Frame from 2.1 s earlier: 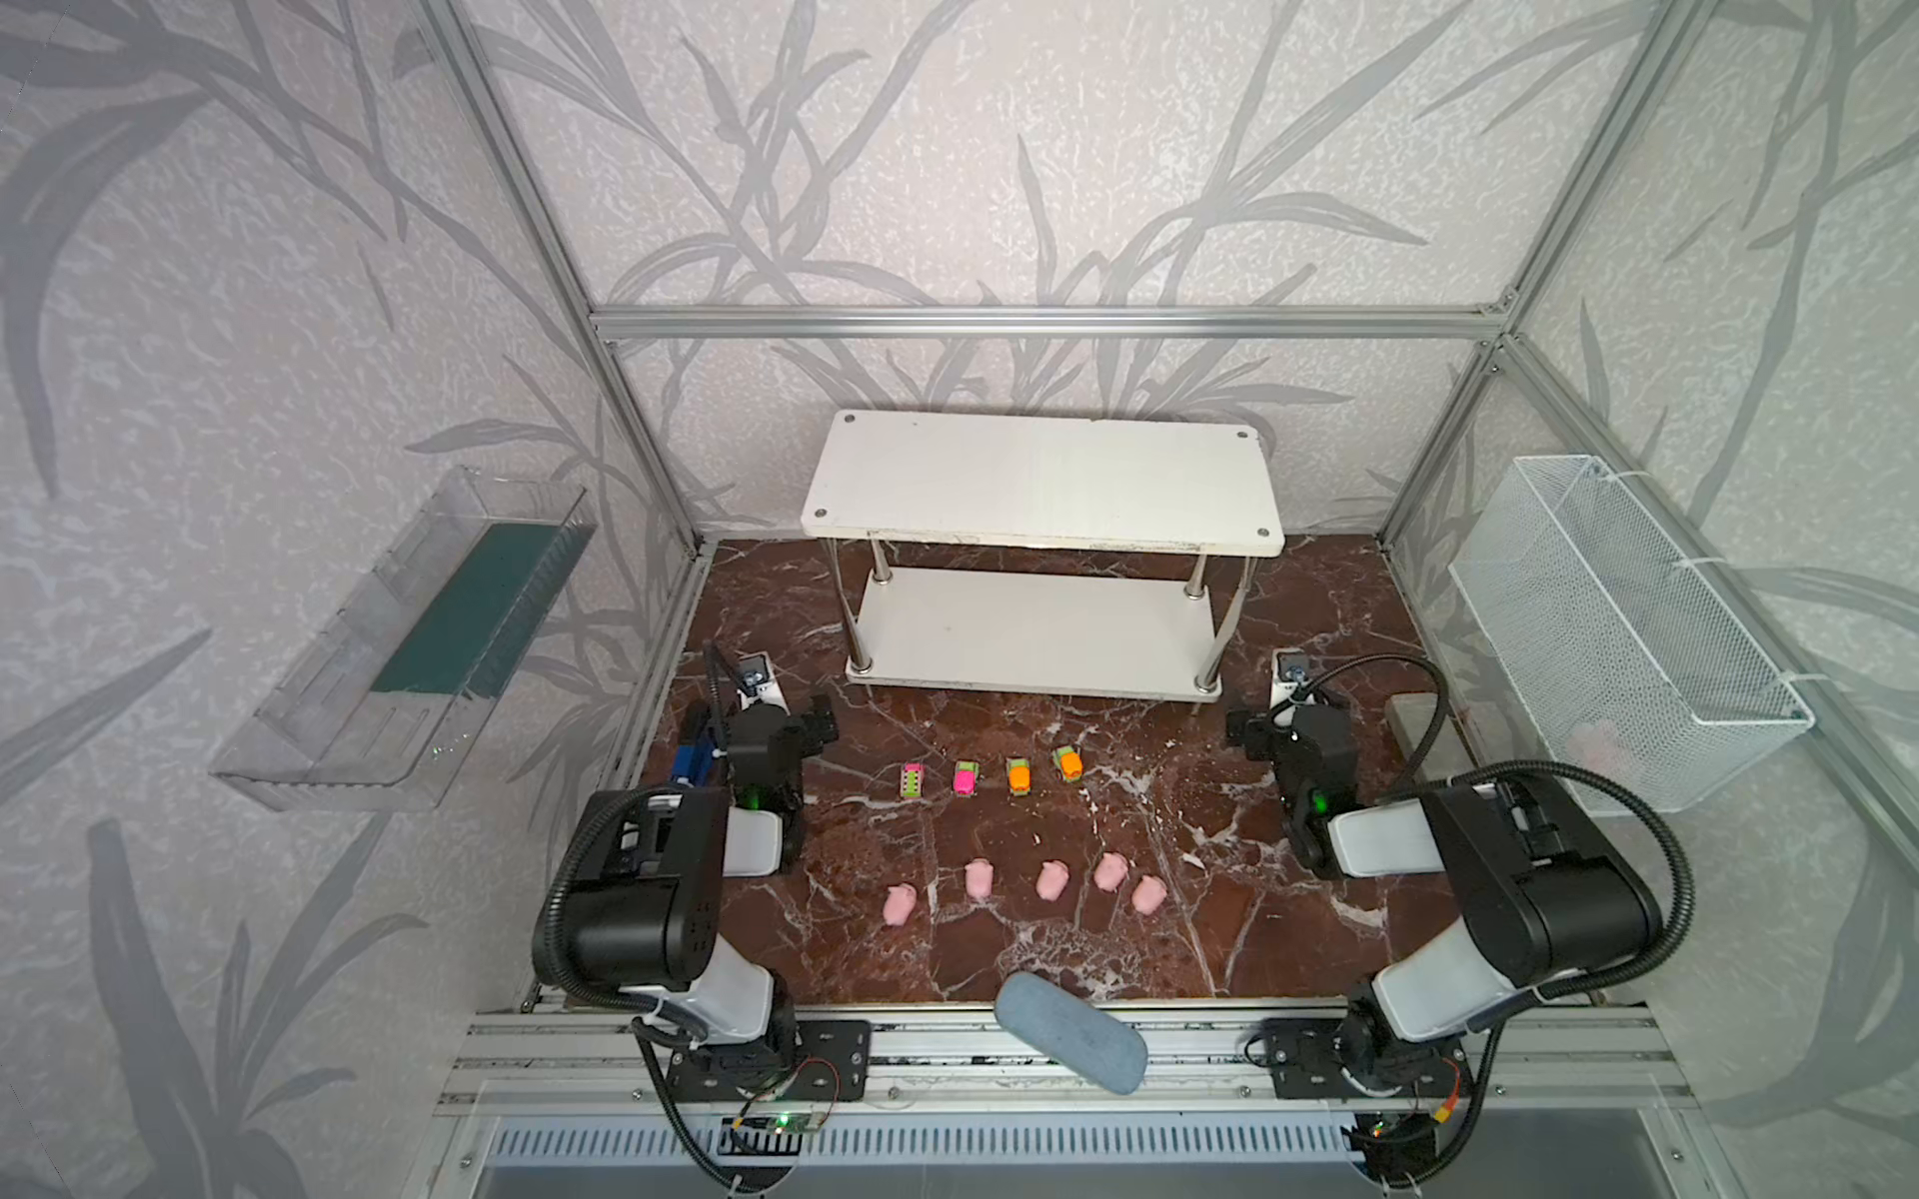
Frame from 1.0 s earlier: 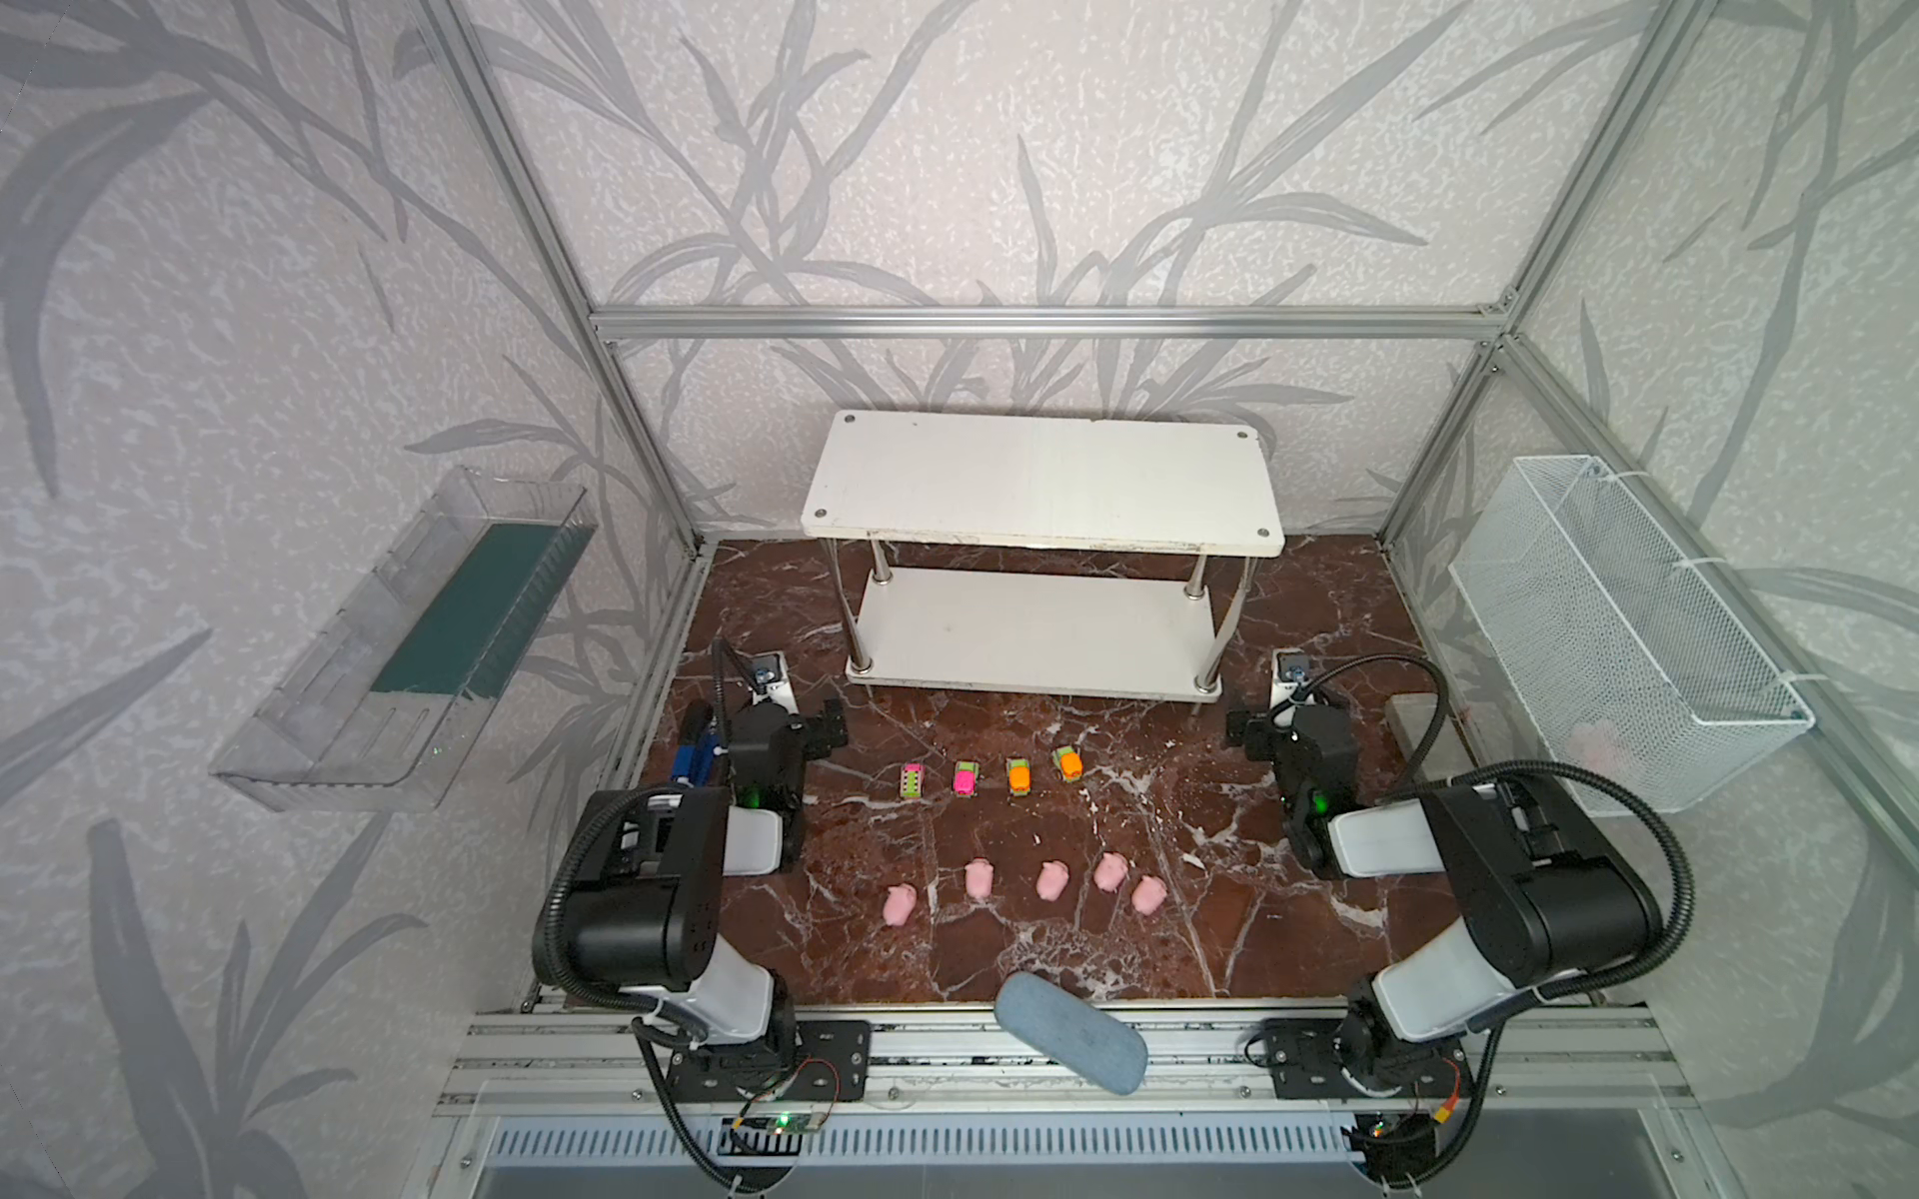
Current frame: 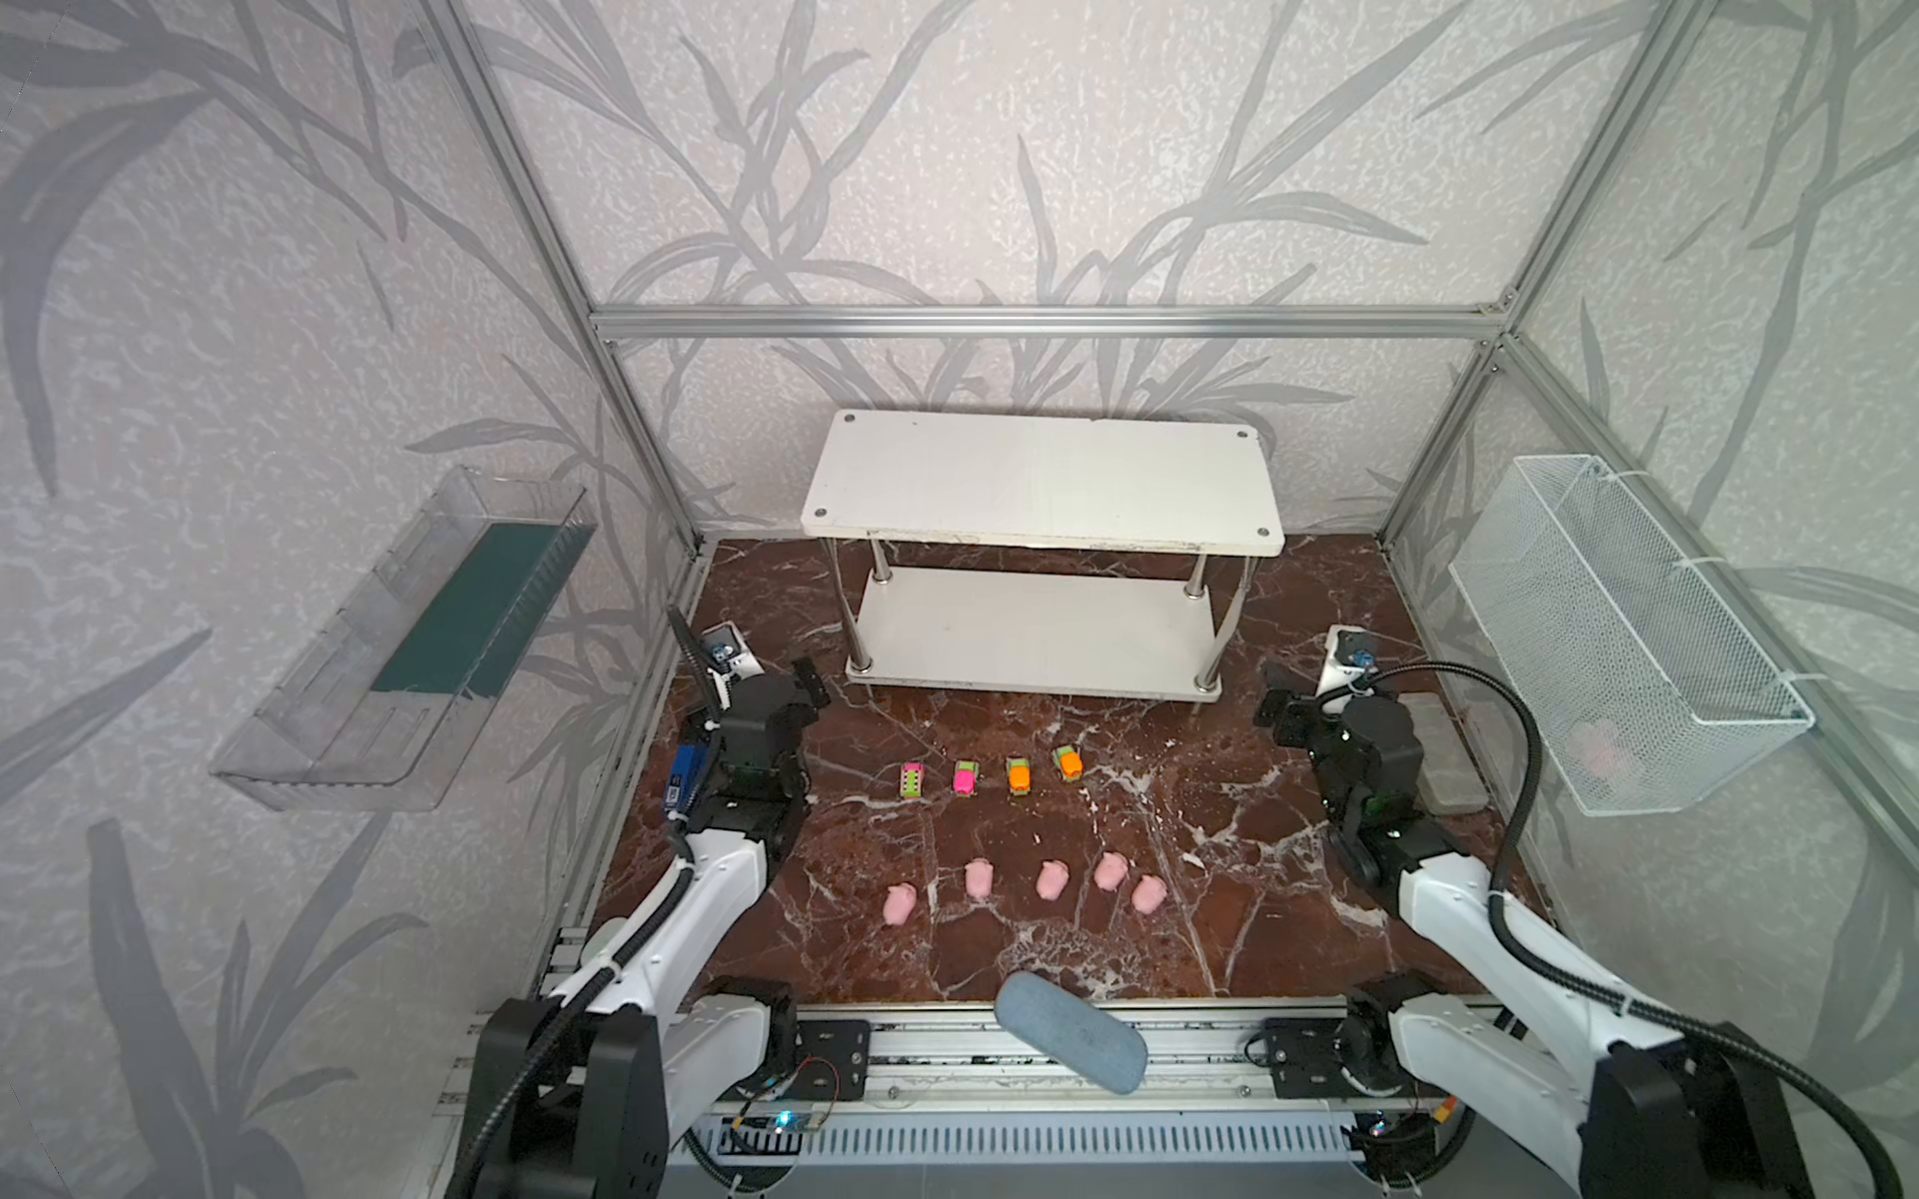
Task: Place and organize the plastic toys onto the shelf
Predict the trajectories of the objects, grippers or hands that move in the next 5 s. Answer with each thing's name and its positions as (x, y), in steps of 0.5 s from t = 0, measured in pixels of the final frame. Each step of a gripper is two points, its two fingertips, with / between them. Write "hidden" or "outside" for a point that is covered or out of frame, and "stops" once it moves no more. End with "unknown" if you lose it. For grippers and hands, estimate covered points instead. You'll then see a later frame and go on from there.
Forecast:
left gripper: (774, 674)/(810, 662) (753, 722)/(783, 704) (762, 735)/(792, 717) (768, 743)/(798, 725) stops
right gripper: (1265, 692)/(1298, 695) (1226, 749)/(1259, 746) (1115, 773)/(1148, 759) (1042, 787)/(1075, 766) (1048, 781)/(1081, 764) (1053, 776)/(1085, 761) (1056, 771)/(1084, 759) (1062, 762)/(1086, 753) (1086, 733)/(1110, 726) (1118, 692)/(1142, 689) (1118, 682)/(1142, 679)

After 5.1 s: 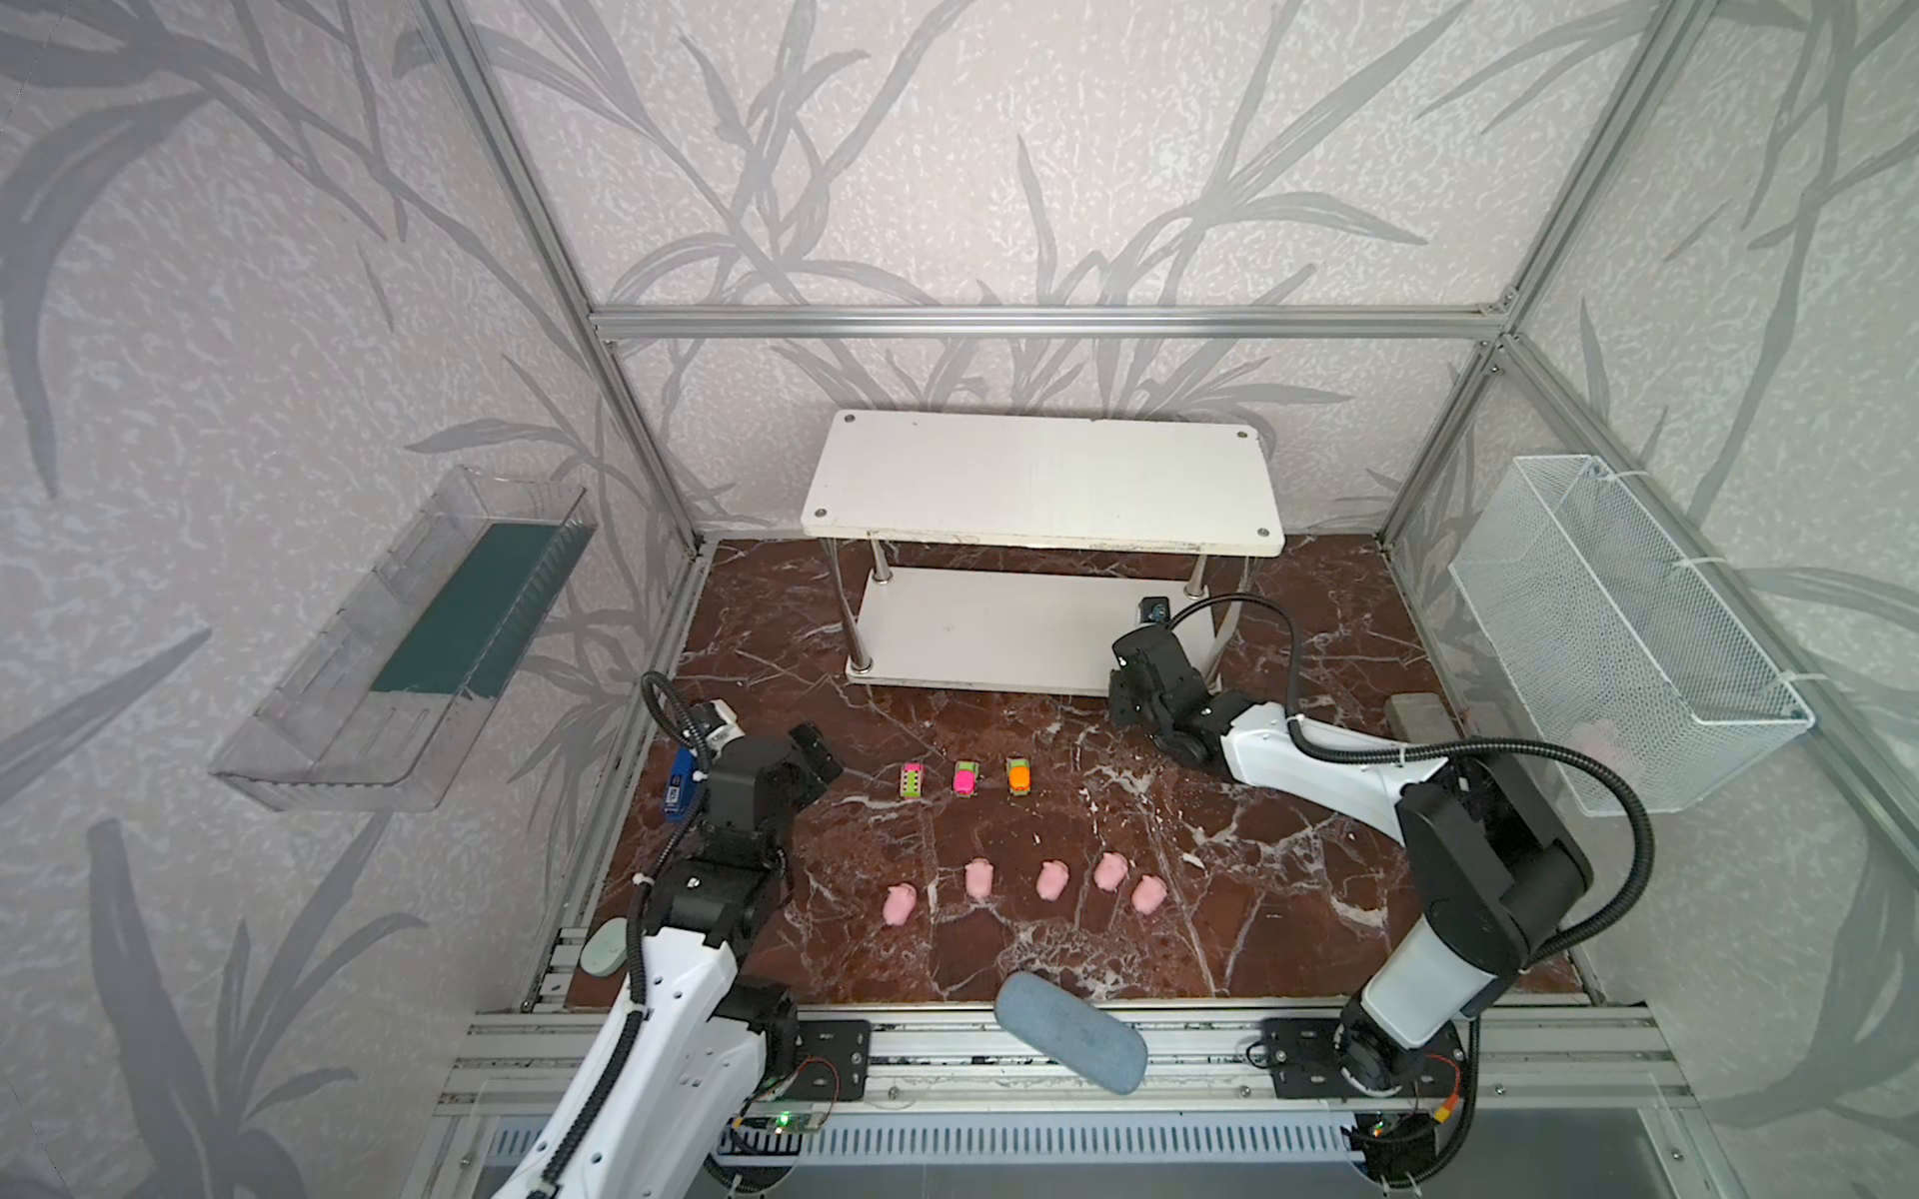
right gripper: (1118, 680)/(1142, 677) (1119, 668)/(1143, 665) (1121, 664)/(1147, 661) (1119, 664)/(1150, 661) (1094, 692)/(1130, 688) (1042, 753)/(1077, 746) (1001, 787)/(1035, 775) stops

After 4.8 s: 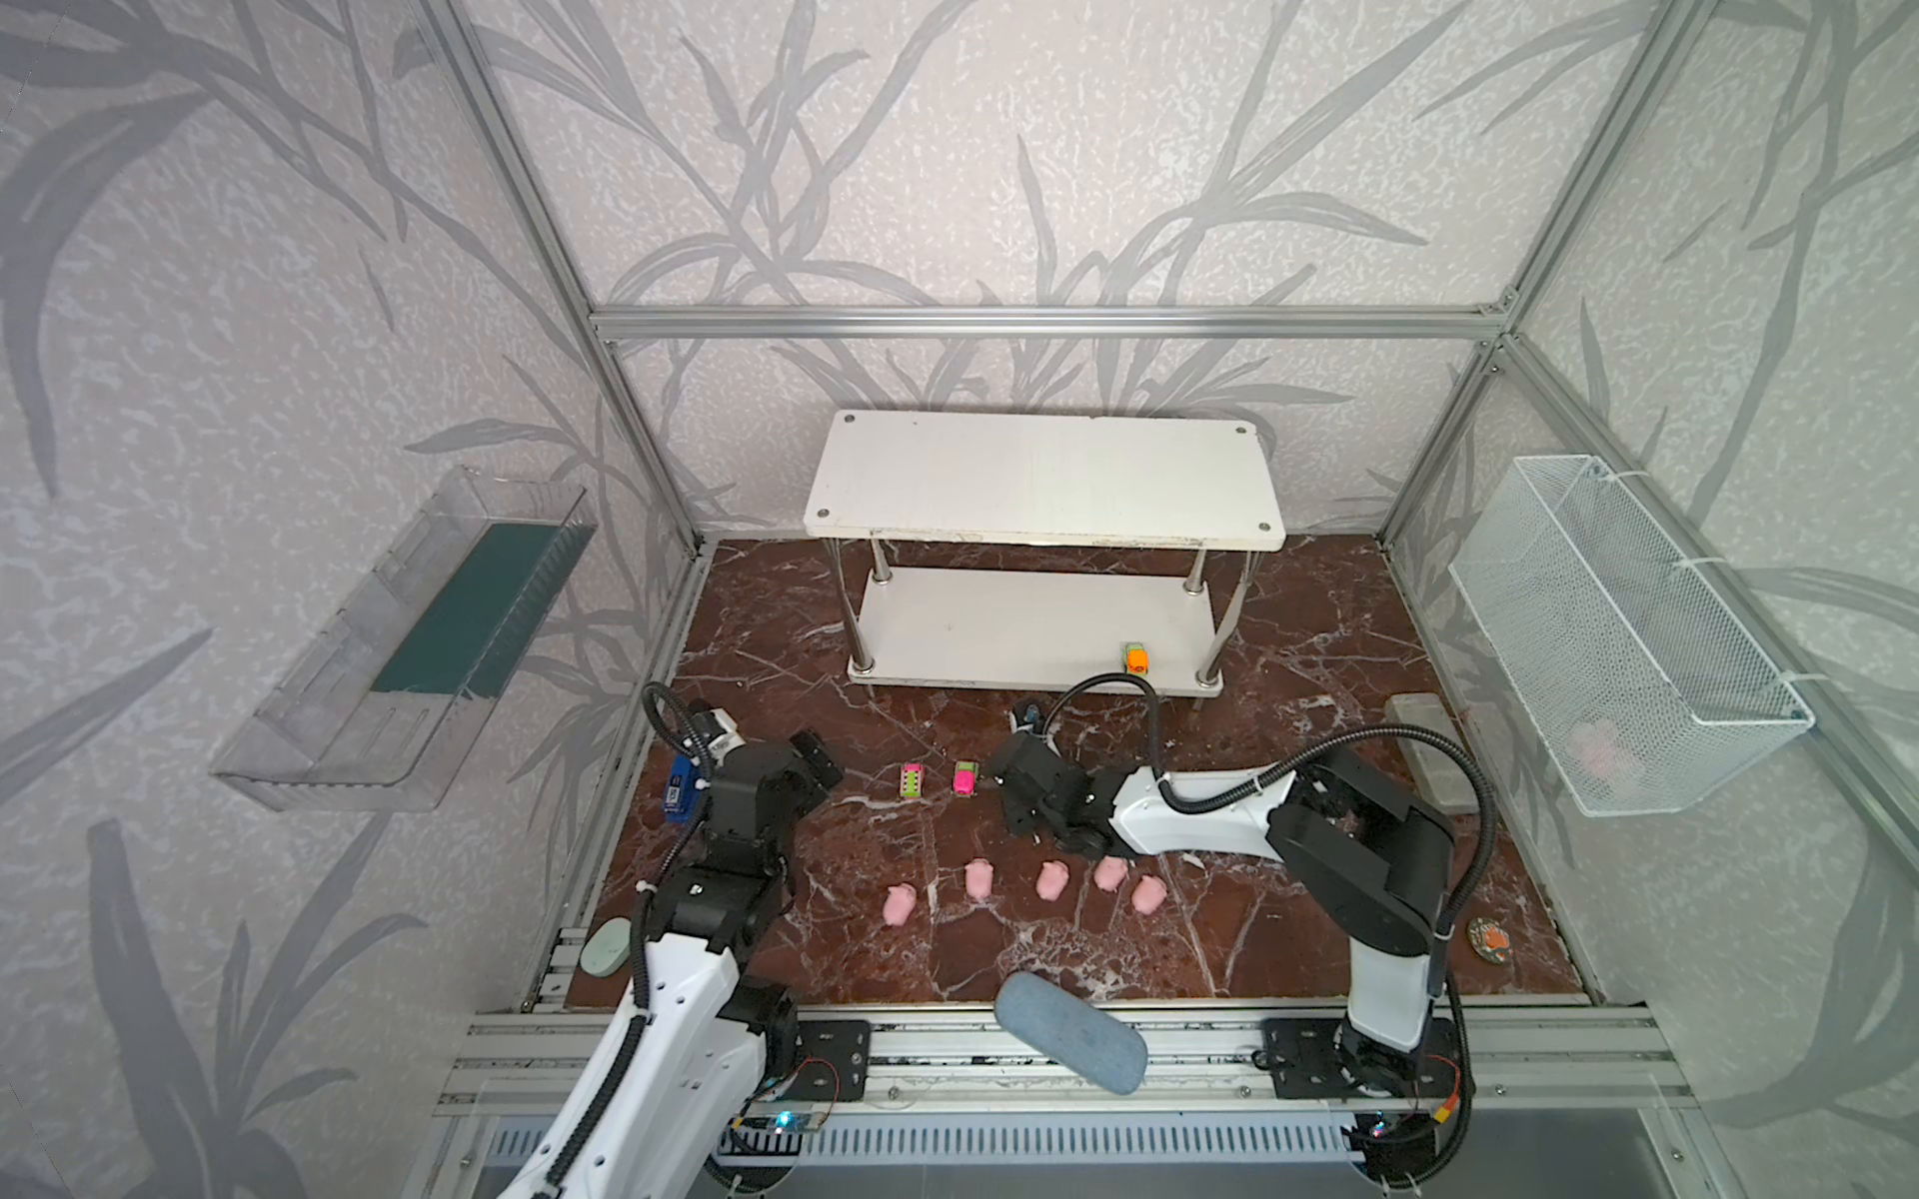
right gripper: (1007, 779)/(1031, 770) (1004, 774)/(1028, 765) (1002, 765)/(1026, 756) (1003, 768)/(1027, 759) (1004, 767)/(1028, 758) (1031, 717)/(1055, 710) (1051, 678)/(1075, 672) (1055, 666)/(1079, 660) stops

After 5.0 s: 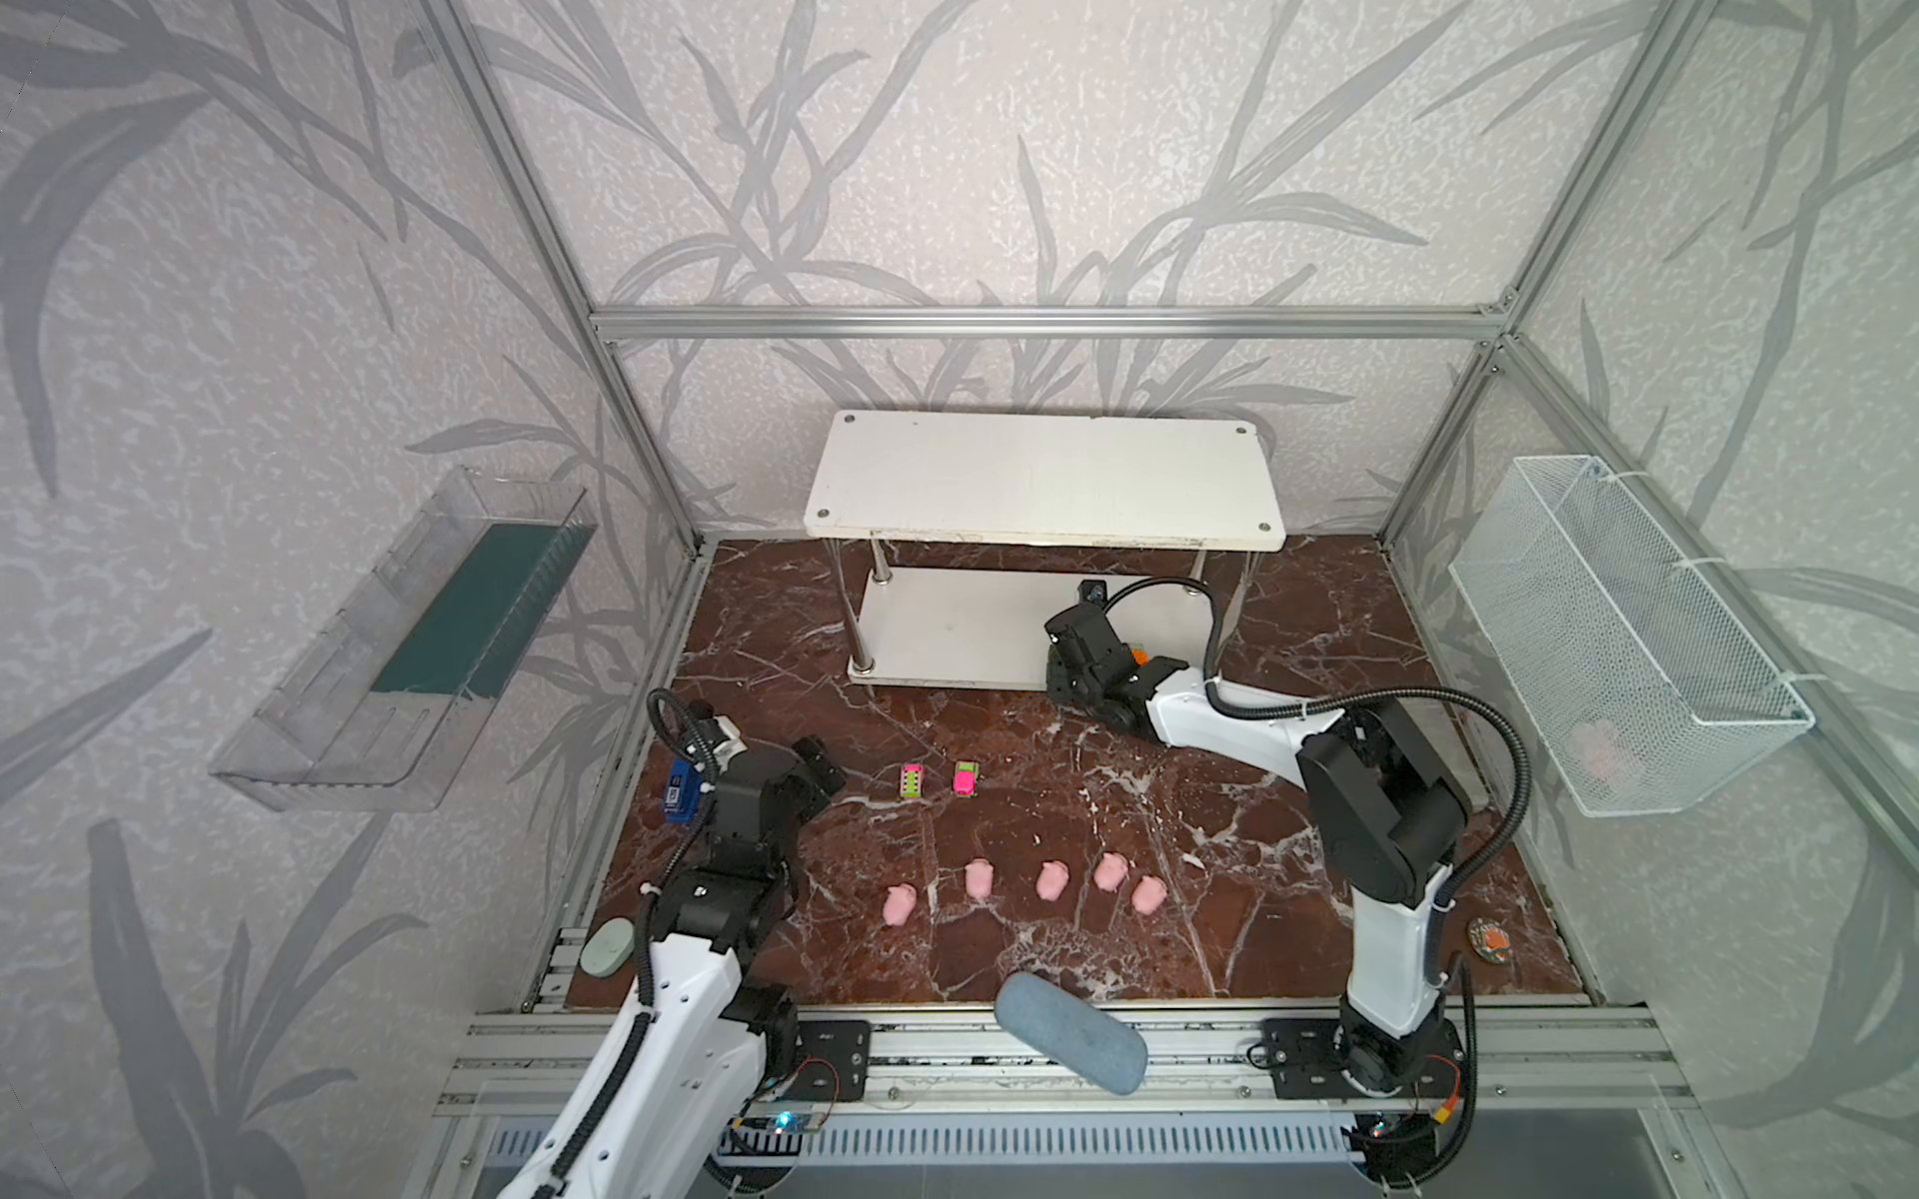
left gripper: (779, 752)/(810, 737) (789, 755)/(821, 742) (858, 764)/(893, 764) (882, 770)/(921, 776) (894, 773)/(936, 779) (897, 775)/(936, 781) (898, 778)/(932, 783) (899, 782)/(927, 785) (900, 780)/(924, 783) (903, 755)/(926, 758) (948, 710)/(971, 716)
right gripper: (1052, 662)/(1088, 656) (1066, 674)/(1102, 668) (1073, 728)/(1109, 722) (1130, 770)/(1166, 764) (1148, 780)/(1184, 774) stops

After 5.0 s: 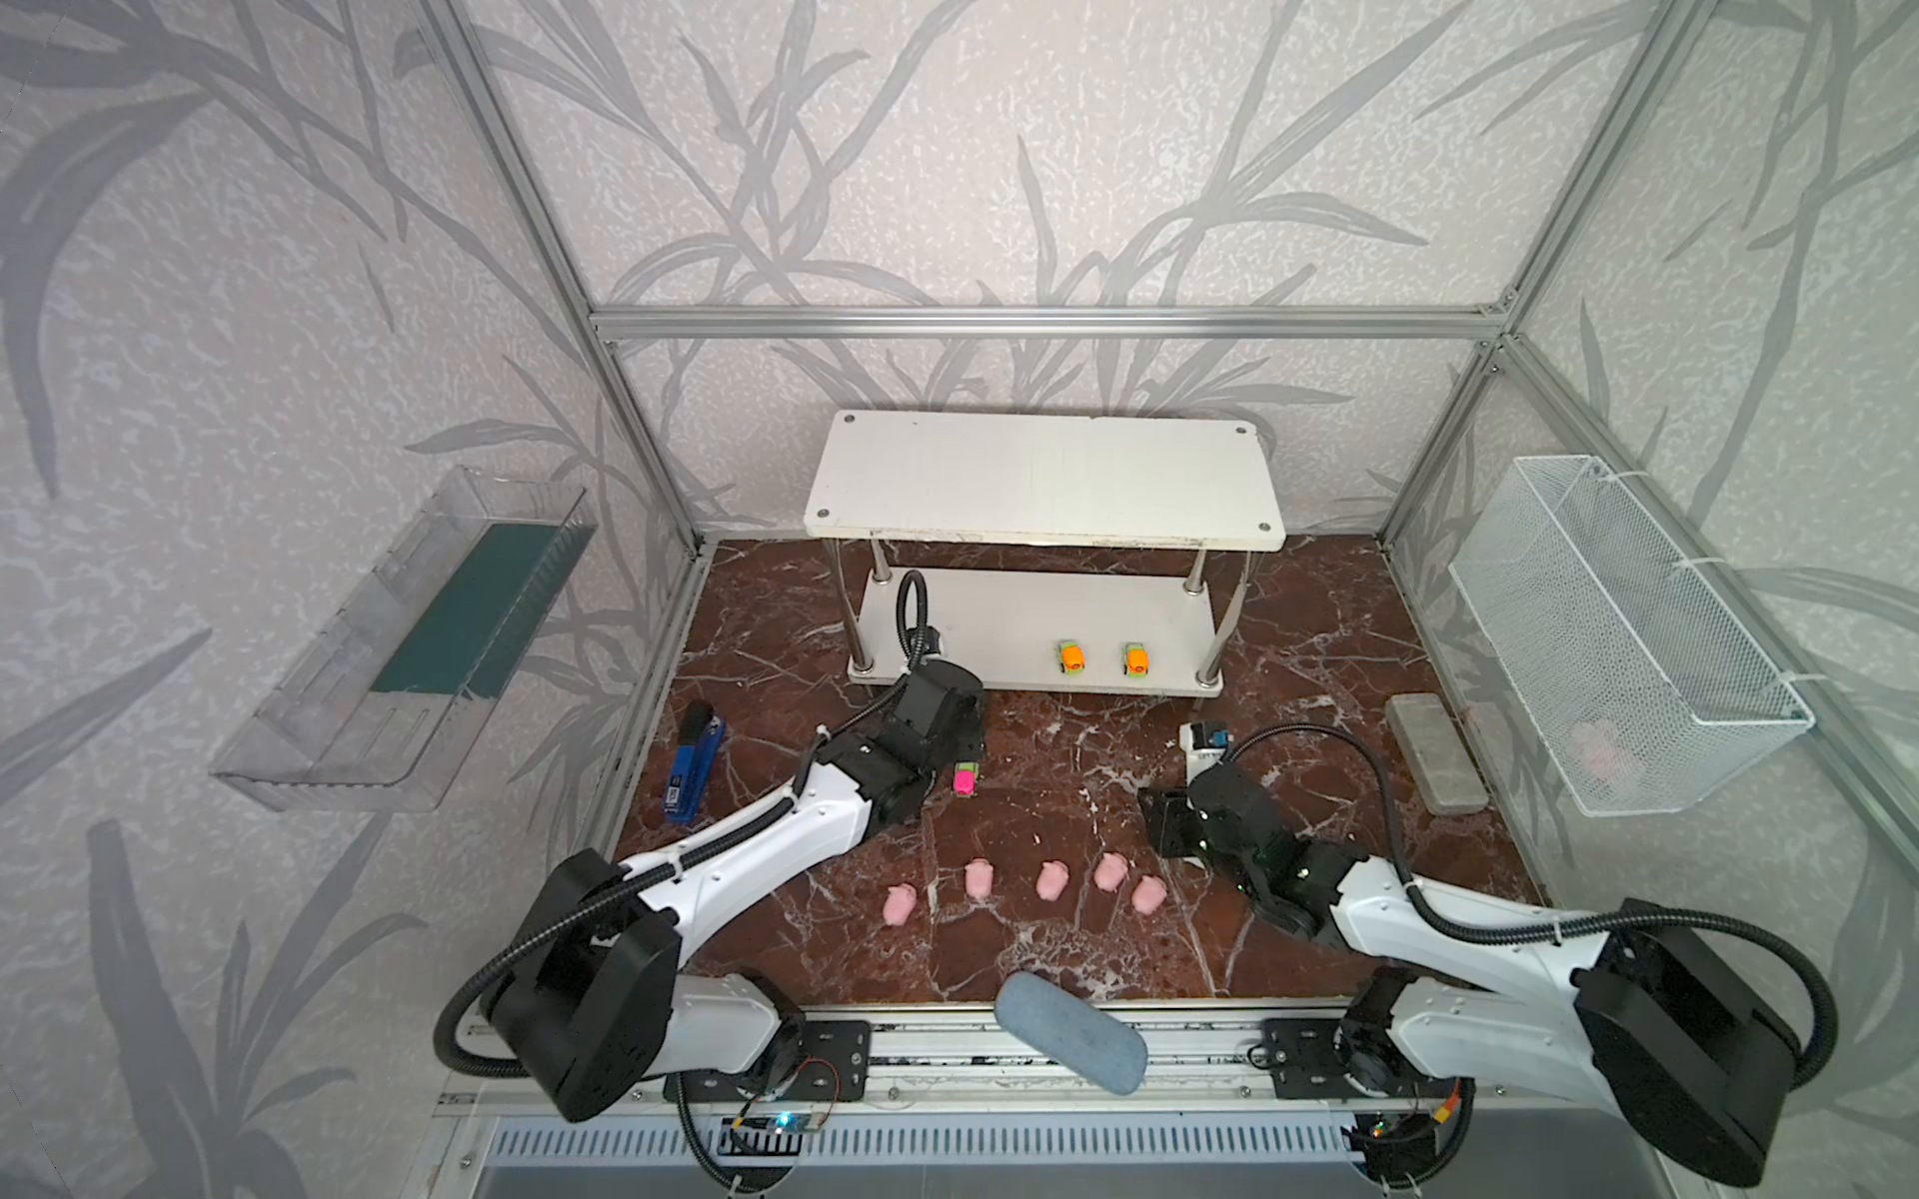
left gripper: (948, 710)/(971, 716) (980, 695)/(1004, 701) (998, 680)/(1022, 686) (1007, 668)/(1031, 674) (1011, 662)/(1035, 671) (1011, 662)/(1035, 671) (1007, 659)/(1040, 671) (996, 666)/(1030, 678) (985, 672)/(1020, 684) (962, 695)/(1001, 704) (899, 735)/(938, 737)
right gripper: (1142, 791)/(1178, 785) (1142, 788)/(1178, 782) (1142, 788)/(1178, 782) (1145, 788)/(1181, 782) (1145, 791)/(1181, 785) (1148, 794)/(1184, 788) (1145, 794)/(1181, 788) (1143, 796)/(1179, 790) (1141, 797)/(1176, 791) (1137, 797)/(1173, 791) (1069, 754)/(1103, 743)

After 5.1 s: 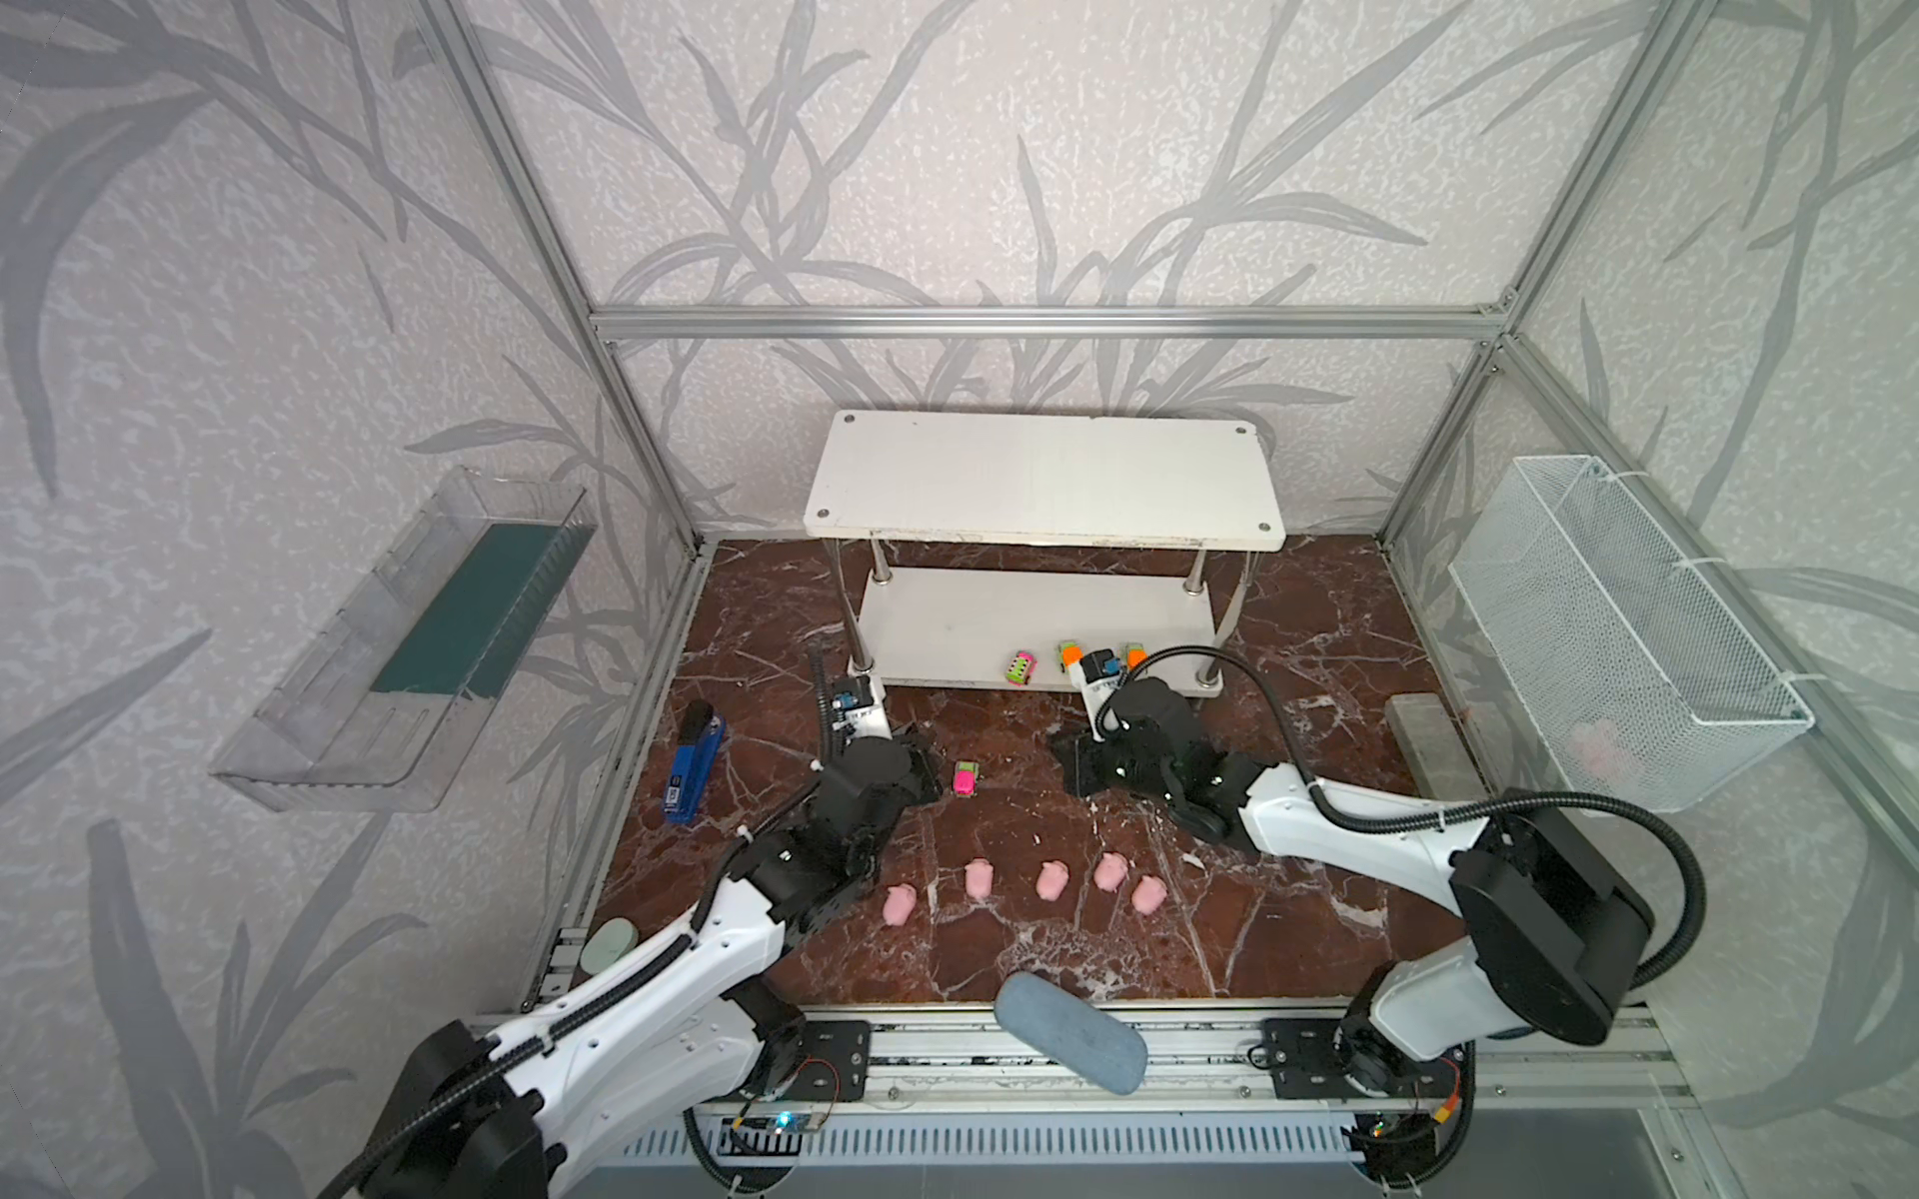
left gripper: (884, 743)/(924, 743) (860, 758)/(900, 752) (857, 762)/(895, 755) (850, 764)/(887, 755) (845, 764)/(881, 755) stops
right gripper: (1052, 743)/(1085, 731) (1007, 728)/(1040, 710) (1005, 709)/(1037, 691) (1007, 700)/(1037, 682) (1008, 694)/(1038, 676) (1010, 689)/(1040, 673) (1010, 686)/(1039, 671) (1008, 686)/(1033, 671) stops

